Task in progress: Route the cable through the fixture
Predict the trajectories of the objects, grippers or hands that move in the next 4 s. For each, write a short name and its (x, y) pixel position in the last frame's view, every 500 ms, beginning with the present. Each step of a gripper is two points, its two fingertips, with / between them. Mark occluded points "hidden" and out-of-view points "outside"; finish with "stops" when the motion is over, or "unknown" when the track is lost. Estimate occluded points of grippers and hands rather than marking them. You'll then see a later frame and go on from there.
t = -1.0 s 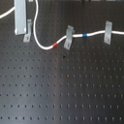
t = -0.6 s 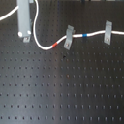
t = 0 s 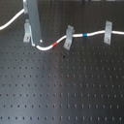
white cable with red and blue tape: (54, 45) (55, 44) (55, 45) (55, 45) (55, 44) (55, 44) (55, 44) (55, 43) (55, 42)
robot gripper: (26, 13)/(25, 12) (23, 21)/(21, 19) (25, 24)/(23, 23) (26, 24)/(23, 23) (24, 23)/(22, 22) (23, 24)/(20, 23) (23, 27)/(21, 25) (20, 28)/(18, 26) (18, 31)/(16, 29)

